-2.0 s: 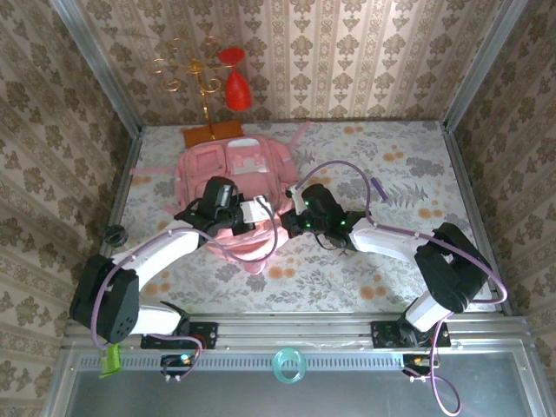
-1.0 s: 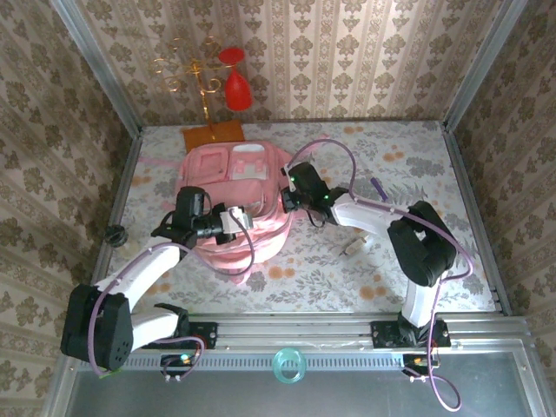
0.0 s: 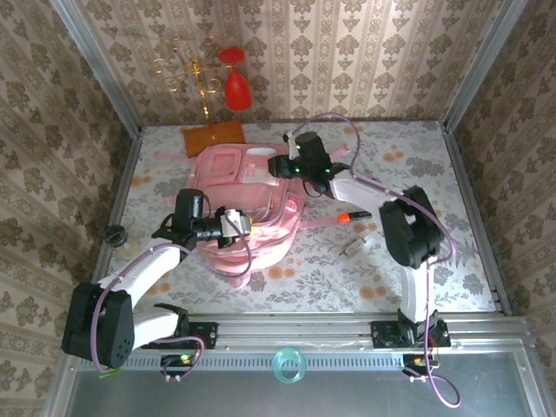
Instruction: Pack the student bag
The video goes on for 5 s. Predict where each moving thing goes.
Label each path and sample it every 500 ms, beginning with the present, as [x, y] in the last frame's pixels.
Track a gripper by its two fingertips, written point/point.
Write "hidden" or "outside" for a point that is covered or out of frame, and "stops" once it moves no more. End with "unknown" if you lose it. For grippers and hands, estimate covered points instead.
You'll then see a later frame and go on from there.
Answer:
pink backpack: [246, 205] [252, 203] [257, 196] [256, 190] [258, 186] [264, 179] [261, 179] [258, 182] [255, 184] stops
robot's left gripper: [254, 223]/[255, 225] [257, 221]/[258, 228] [233, 201]/[244, 219] [209, 204]/[228, 211] [232, 203]/[245, 201] [212, 197]/[227, 192] [239, 208]/[253, 205] [251, 203]/[263, 201] [252, 206]/[263, 203] [246, 212]/[259, 207] [238, 206]/[250, 201]
robot's right gripper: [272, 164]/[285, 162] [285, 180]/[294, 179] [291, 200]/[302, 198] [277, 197]/[289, 191] [265, 189]/[276, 187] [254, 201]/[265, 197] [263, 179]/[274, 177] [269, 183]/[271, 183] [261, 190]/[262, 190] stops

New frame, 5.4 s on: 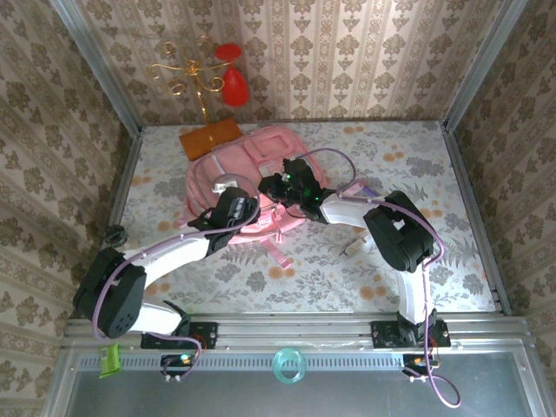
pink backpack: [253, 184] [253, 184] [253, 183] [256, 184] [259, 185] [262, 186] [265, 188] [263, 188] [264, 188] [270, 188] [272, 190]
robot's left gripper: [241, 207]/[254, 203] [243, 204]/[250, 202] [242, 202]/[247, 200] [242, 200]/[246, 199] [239, 201]/[239, 200] [230, 209]/[231, 209] [245, 217]/[246, 217] [247, 217]/[247, 217] [241, 220]/[242, 221] [239, 216]/[239, 216] [249, 219]/[249, 219]
robot's right gripper: [258, 187]/[259, 187] [259, 186]/[259, 187] [259, 186]/[259, 186] [259, 185]/[260, 186] [264, 185]/[265, 185] [269, 188]/[270, 188] [279, 178]/[288, 179] [269, 199]/[282, 205] [268, 202]/[269, 203] [287, 193]/[287, 193] [300, 187]/[307, 190]

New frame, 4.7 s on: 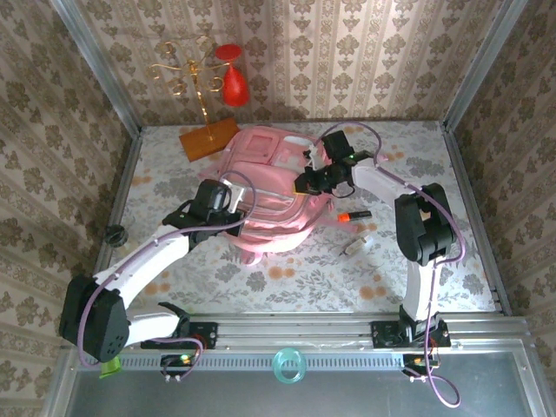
pink backpack: [272, 189] [273, 190] [274, 190] [274, 190] [274, 191] [276, 191] [278, 192] [281, 192] stops
black highlighter with orange cap: [354, 216] [354, 216] [354, 216] [354, 216] [354, 216] [354, 215] [354, 214] [360, 206] [365, 199] hidden hidden
robot's left gripper: [241, 215]/[242, 215] [250, 221]/[251, 221] [251, 225]/[253, 225] [251, 227]/[255, 229] [249, 225]/[257, 227] [249, 224]/[249, 224] [238, 221]/[238, 221] [249, 226]/[249, 226] [252, 229]/[252, 229] stops
robot's right gripper: [296, 191]/[296, 191] [298, 195]/[307, 198] [292, 198]/[295, 199] [292, 198]/[293, 198] [291, 198]/[292, 198] [293, 198]/[294, 198] [301, 196]/[302, 196] [314, 186]/[315, 185] [312, 190]/[323, 191] [310, 196]/[317, 197] [311, 197]/[313, 197]

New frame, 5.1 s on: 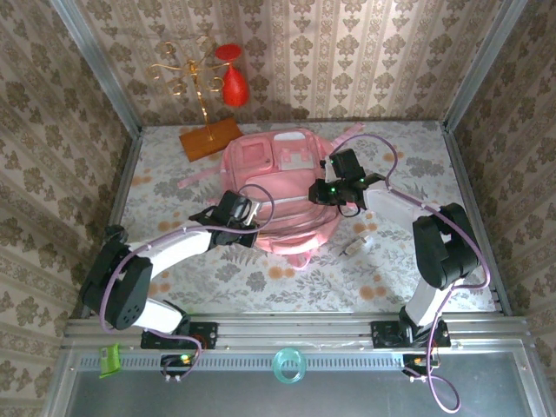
purple pen: hidden hidden hidden [381, 195] [379, 194] [379, 194] [379, 194] [379, 194] [381, 195] [384, 198] [344, 195]
robot's left gripper: [252, 231]/[254, 232] [248, 226]/[249, 226] [247, 222]/[248, 222] [247, 211]/[247, 212] [232, 198]/[251, 207] [287, 188]/[297, 209] [293, 196]/[293, 197] [264, 183]/[265, 184] [263, 184]/[263, 185] [264, 184]/[264, 184] [263, 177]/[264, 178]
robot's right gripper: [311, 197]/[313, 197] [315, 192]/[317, 192] [319, 190]/[321, 189] [321, 189]/[323, 188] [322, 186]/[324, 186] [316, 183]/[317, 183] [315, 182]/[318, 182] [350, 176]/[369, 176] [373, 193]/[391, 190] [376, 195]/[378, 195] [349, 176]/[351, 176]

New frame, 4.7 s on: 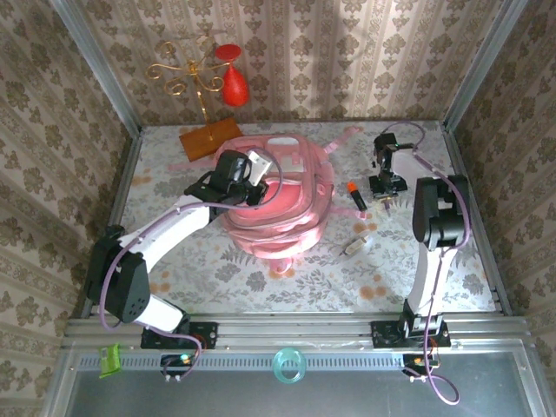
purple pen: [386, 200] [316, 193] [290, 186] [275, 179] [269, 176] stops
black highlighter with orange cap: [357, 196] hidden hidden [357, 196] [358, 195] [361, 193] [366, 191] [365, 186] [301, 181] [267, 184] [258, 186]
robot's left gripper: [264, 184]/[265, 184] [264, 170]/[265, 170] [265, 168]/[266, 169] stops
robot's right gripper: [384, 197]/[386, 197] [306, 181]/[308, 181] [282, 184]/[283, 186] [292, 179]/[307, 186] [350, 193]/[371, 191] [357, 197]/[372, 194] [361, 191]/[367, 191] [373, 190]/[376, 191] [296, 193]/[298, 193] [259, 183]/[269, 189] [331, 223]/[356, 231]

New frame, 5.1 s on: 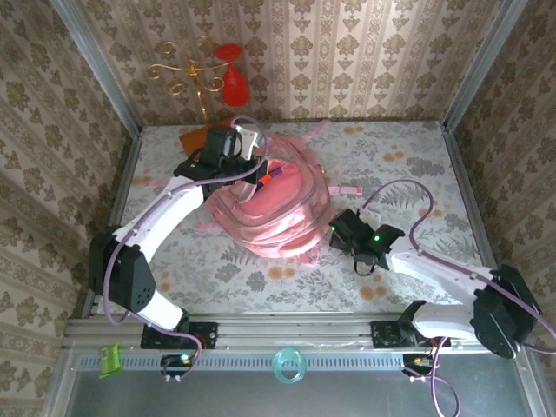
robot's left gripper: [265, 164]/[266, 164] [266, 165]/[266, 165] [266, 166]/[267, 166] [266, 166]/[267, 166] [265, 164]/[266, 165] [265, 163]/[266, 163] [280, 172]/[280, 172] [300, 179]/[304, 180] [277, 176]/[293, 179] [242, 186]/[259, 184] [243, 188]/[260, 186]
robot's right gripper: [340, 237]/[366, 245] [341, 241]/[364, 253] [352, 244]/[361, 248] [299, 197]/[308, 200] [269, 180]/[278, 186] [268, 183]/[284, 193] [305, 198]/[321, 201] [326, 185]/[335, 188] [299, 215]/[314, 213] [267, 227]/[279, 226] [270, 222]/[281, 223]

